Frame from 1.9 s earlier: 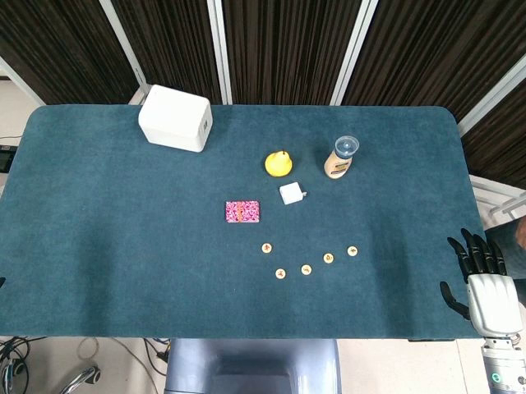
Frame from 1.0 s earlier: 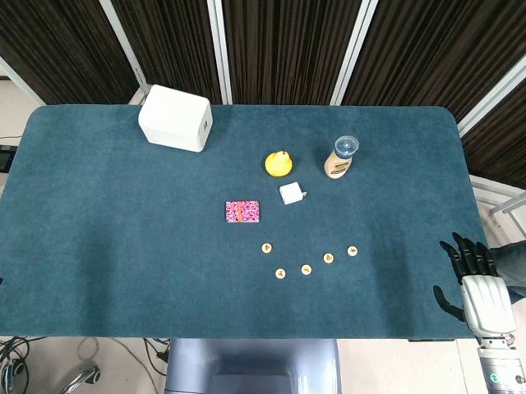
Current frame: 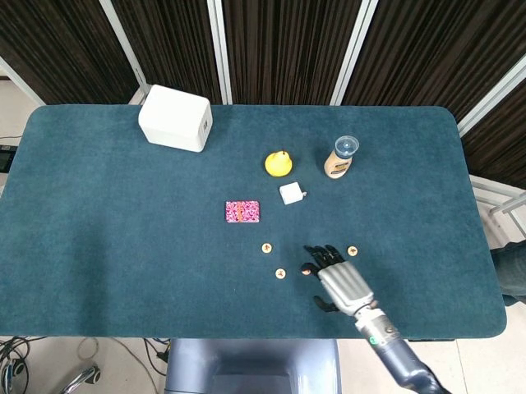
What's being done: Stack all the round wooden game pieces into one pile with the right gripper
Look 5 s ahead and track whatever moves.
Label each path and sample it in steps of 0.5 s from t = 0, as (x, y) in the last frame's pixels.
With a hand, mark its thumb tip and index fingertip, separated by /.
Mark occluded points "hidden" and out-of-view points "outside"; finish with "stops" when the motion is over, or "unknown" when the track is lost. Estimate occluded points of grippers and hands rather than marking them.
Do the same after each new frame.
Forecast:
round wooden game piece: (280, 273) (280, 273) (280, 273) (280, 273) (280, 273) (282, 271) (291, 264) (303, 267) stops
right robot hand: (316, 297)/(302, 268) (284, 286)/(272, 260) (281, 280)/(274, 261) (280, 279)/(275, 265) (281, 279)/(277, 268) (284, 277)/(279, 266) (293, 270)/(288, 259) (305, 273)/(301, 261) stops

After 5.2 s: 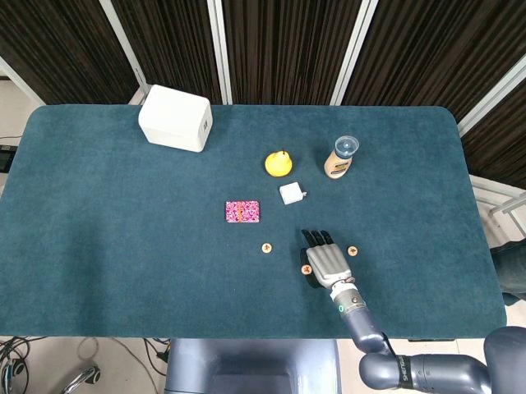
round wooden game piece: (266, 248) (266, 248) (266, 248) (266, 248) (266, 248) (266, 248) (267, 248) (276, 252) (291, 259) (303, 264) (307, 267)
right robot hand: (308, 275)/(304, 263) (305, 275)/(301, 263) (298, 273)/(291, 258) (280, 262)/(272, 243) (268, 256)/(261, 238) (268, 254)/(264, 241) (269, 254)/(266, 242) (278, 258)/(274, 246) (293, 265)/(289, 253) (305, 270)/(300, 258) (309, 273)/(305, 261)

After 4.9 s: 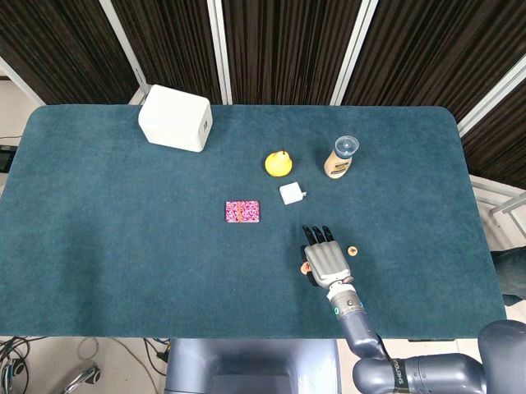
right robot hand: (309, 273)/(305, 261) (308, 274)/(304, 262) (308, 274)/(303, 263) (308, 275)/(303, 263) (309, 275)/(303, 261) (313, 271)/(306, 251) (334, 257)/(328, 236) (340, 261)/(335, 241) (334, 264)/(330, 250) (330, 265)/(327, 254) (329, 266)/(325, 254)

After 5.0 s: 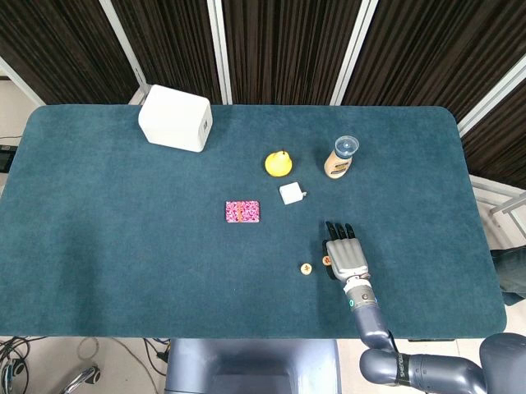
round wooden game piece: (327, 260) (322, 260) (306, 269) (301, 267) (304, 267) stops
right robot hand: (329, 266)/(325, 254) (325, 265)/(321, 254) (308, 274)/(303, 263) (303, 273)/(298, 262) (306, 273)/(301, 261) (308, 273)/(303, 262) (309, 274)/(304, 262) (310, 274)/(304, 260) (317, 268)/(311, 250) (343, 249)/(338, 227) (352, 251)/(348, 233)

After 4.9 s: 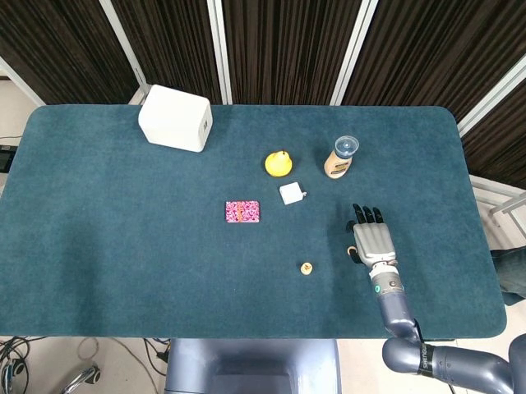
round wooden game piece: (353, 251) (353, 251) (353, 251) (353, 251) (352, 252) (351, 251) (337, 251) (314, 261) (308, 265) stops
right robot hand: (352, 250)/(348, 231) (353, 256)/(350, 241) (354, 257)/(353, 245) (354, 257)/(353, 245) (354, 258)/(352, 246) (353, 256)/(351, 245) (341, 257)/(338, 245) (319, 266)/(313, 255) (311, 271)/(305, 260) stops

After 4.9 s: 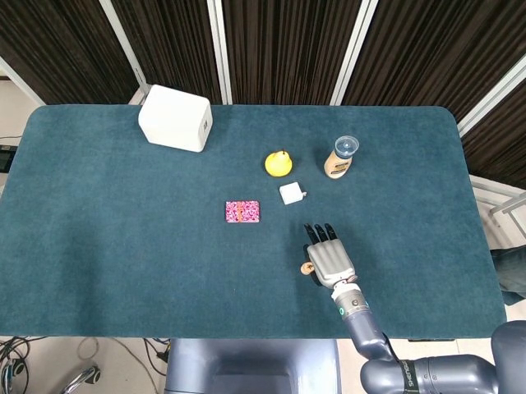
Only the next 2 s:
right robot hand: (313, 273)/(307, 261) (311, 273)/(307, 262) (311, 273)/(306, 260) (311, 273)/(306, 259) (324, 267)/(316, 240)

